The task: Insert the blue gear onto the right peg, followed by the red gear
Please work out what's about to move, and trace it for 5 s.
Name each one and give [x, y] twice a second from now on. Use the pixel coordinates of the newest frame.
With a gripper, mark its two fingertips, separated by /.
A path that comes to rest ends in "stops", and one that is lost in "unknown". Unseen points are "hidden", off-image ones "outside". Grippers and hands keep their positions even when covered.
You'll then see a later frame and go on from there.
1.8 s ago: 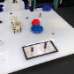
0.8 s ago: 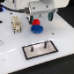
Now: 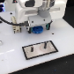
blue gear: [37, 29] [38, 29] [39, 29] [42, 28] [45, 26] [47, 30] [50, 38] [50, 43] [50, 41] [48, 42] [48, 42]
robot gripper: [30, 33]/[48, 30] [32, 33]/[47, 30] [33, 32]/[46, 30] [35, 31]/[49, 29] [38, 30]/[52, 27] [40, 35]/[56, 32] [42, 43]/[59, 39] [42, 48]/[59, 44] [42, 46]/[59, 42] [40, 46]/[57, 43] [40, 47]/[56, 44]

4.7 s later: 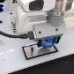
blue gear: [48, 42] [48, 42] [47, 43] [46, 47] [46, 47] [45, 47] stops
robot gripper: [40, 47]/[56, 44] [40, 47]/[56, 44] [39, 47]/[56, 44] [38, 51]/[55, 48] [38, 51]/[55, 48] [37, 44]/[58, 40] [37, 36]/[59, 32] [35, 27]/[54, 23] [31, 23]/[49, 20] [28, 23]/[46, 20] [27, 25]/[44, 22]

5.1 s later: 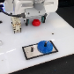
red gear: [36, 23] [36, 23] [36, 23] [37, 21] [39, 17] [42, 15] [46, 15] [51, 18] [56, 25] [55, 34] [50, 40]
robot gripper: [27, 25]/[43, 23] [27, 26]/[43, 23] [29, 25]/[42, 23] [32, 24]/[41, 22] [34, 20]/[43, 18] [37, 18]/[48, 17] [40, 19]/[52, 17] [45, 22]/[57, 20] [49, 29]/[63, 26] [48, 39]/[62, 36] [44, 44]/[57, 42]

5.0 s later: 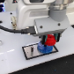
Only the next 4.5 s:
red gear: [50, 40] [49, 42] [49, 41] [48, 41] [48, 41] [48, 41] [48, 40] [47, 41] [47, 43] [47, 45]
robot gripper: [44, 44]/[57, 42] [42, 46]/[55, 43] [42, 45]/[55, 43] [42, 44]/[55, 42] [41, 45]/[55, 43] [41, 45]/[55, 42] [42, 44]/[55, 42] [41, 45]/[54, 42] [41, 46]/[53, 44] [40, 48]/[53, 46]

